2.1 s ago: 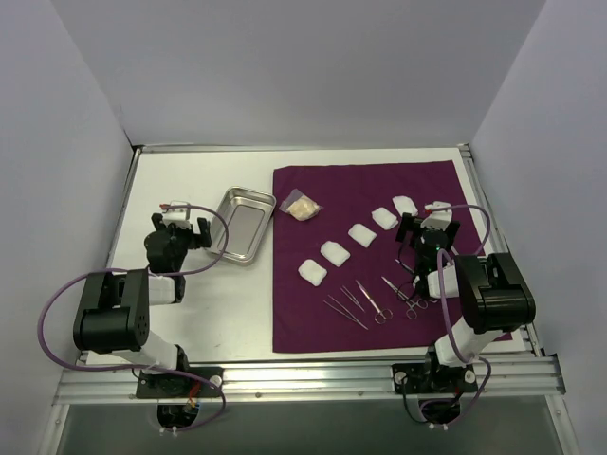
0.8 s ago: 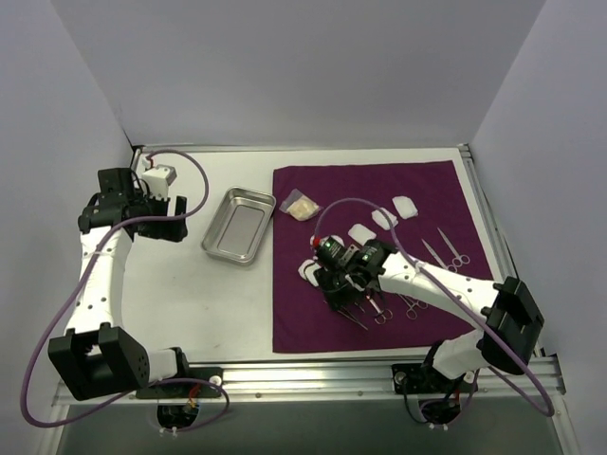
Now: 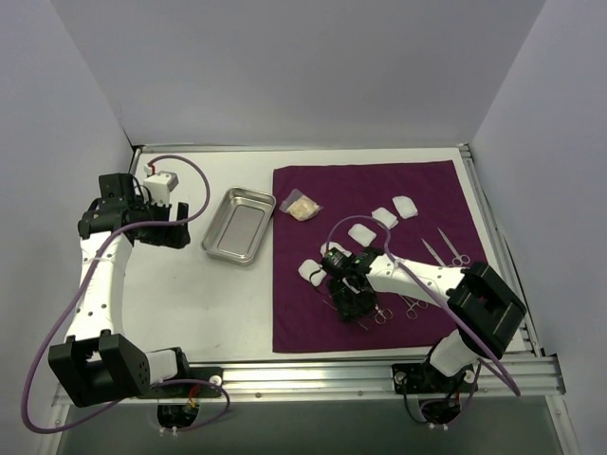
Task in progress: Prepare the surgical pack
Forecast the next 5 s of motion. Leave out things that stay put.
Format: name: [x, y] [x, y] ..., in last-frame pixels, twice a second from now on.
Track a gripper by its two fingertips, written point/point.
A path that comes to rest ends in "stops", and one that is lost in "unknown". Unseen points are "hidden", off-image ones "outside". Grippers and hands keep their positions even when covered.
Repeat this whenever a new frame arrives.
long steel tweezers: [345, 313] [344, 311] [324, 287] [242, 213] [223, 232] stops
robot's left gripper: [159, 234]/[189, 240] [159, 235]/[190, 240] [159, 235]/[190, 241] [147, 234]/[180, 239] [140, 234]/[174, 237] [142, 235]/[175, 238] [144, 236]/[177, 239] [145, 236]/[178, 239] [145, 235]/[178, 239] [146, 235]/[178, 239] [147, 240]/[180, 243]
robot's right gripper: [347, 321]/[357, 317] [348, 322]/[351, 321] [332, 301]/[332, 301] [227, 216]/[227, 216] [220, 241]/[220, 241] [220, 238]/[220, 238] [217, 233]/[222, 236] [217, 226]/[223, 228] [277, 211]/[298, 205] [351, 293]/[366, 288] [352, 300]/[361, 297]

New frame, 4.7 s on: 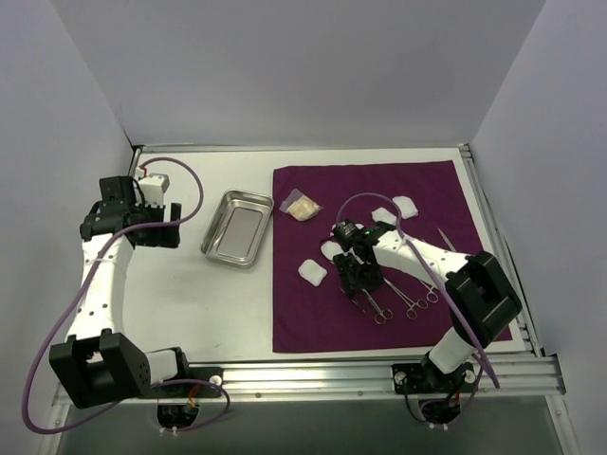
short steel tweezers: [352, 299] [355, 300] [338, 278] [275, 237] [231, 225] [230, 234] [232, 237] [229, 241] [226, 240] stops
robot's right gripper: [352, 296]/[365, 292] [353, 302]/[360, 300] [354, 298]/[354, 298] [270, 208]/[270, 208] [223, 235]/[223, 235] [225, 234]/[225, 234] [227, 230]/[227, 230] [227, 238]/[227, 238] [224, 234]/[227, 236] [226, 232]/[230, 234] [243, 204]/[257, 201]

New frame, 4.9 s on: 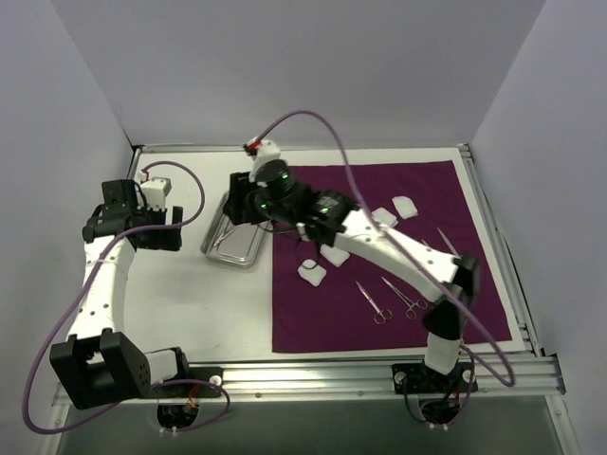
steel scissors: [375, 304] [375, 304] [375, 304] [375, 304] [369, 305] [364, 297] [334, 269] [273, 245] [241, 235] stops
robot's right gripper: [226, 208]/[240, 205] [364, 274]/[376, 272] [374, 294]/[382, 293] [367, 304]/[375, 302] [367, 305]/[368, 305] [364, 298]/[364, 298] [346, 277]/[346, 277] [254, 226]/[254, 226] [240, 233]/[240, 233] stops

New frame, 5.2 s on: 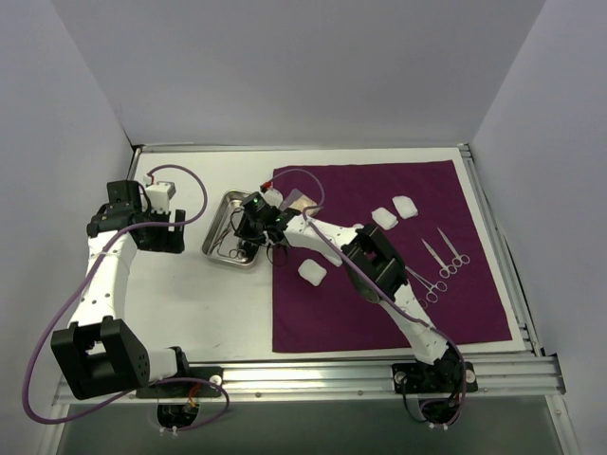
steel ring-handled forceps: [406, 299] [406, 299] [406, 299] [406, 299] [406, 299] [406, 299] [406, 299] [406, 298] [406, 297] [401, 296] [385, 278]
robot's right gripper: [236, 235]/[241, 237] [241, 204]/[248, 204] [385, 247]/[394, 246] [406, 266]/[415, 258] [400, 294]/[407, 282] [404, 299]/[411, 288] [399, 301]/[404, 290] [398, 300]/[402, 292] [401, 295]/[401, 295] [395, 295]/[395, 295] [379, 277]/[380, 276]

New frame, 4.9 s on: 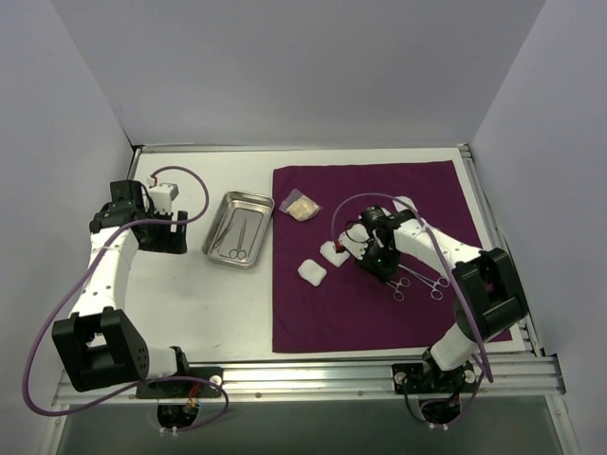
steel ring-handled forceps: [388, 282] [354, 253] [271, 217] [233, 231] [237, 232] [242, 238] [246, 242] stops
robot's right gripper: [382, 280]/[382, 280] [352, 248]/[353, 248] [260, 215]/[261, 215] [237, 224]/[238, 225] [241, 232]/[242, 232] [241, 235]/[247, 237] [231, 200]/[240, 198] [377, 203]/[393, 191] [407, 270]/[418, 257] [414, 283]/[425, 271] [413, 286]/[422, 275]

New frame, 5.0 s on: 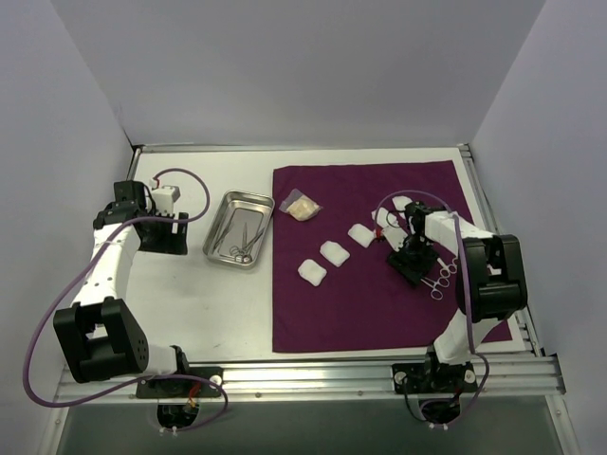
long steel ring-handled forceps: [425, 280] [421, 281] [410, 280] [397, 272] [354, 242] [292, 215] [264, 224] [237, 232] [238, 240] stops
robot's left gripper: [159, 249]/[187, 252] [159, 249]/[187, 252] [159, 249]/[187, 252] [159, 249]/[187, 252] [159, 249]/[187, 252] [157, 250]/[185, 252] [156, 249]/[184, 252] [156, 249]/[184, 252] [160, 245]/[186, 248] [191, 225]/[208, 227] [203, 217]/[219, 219]
robot's right gripper: [414, 286]/[422, 275] [416, 281]/[417, 280] [404, 280]/[405, 279] [396, 274]/[396, 273] [357, 236]/[358, 235] [262, 200]/[263, 200] [236, 219]/[237, 220] [238, 229]/[240, 229] [241, 236]/[244, 238] [232, 227]/[242, 230] [317, 169]/[331, 164]

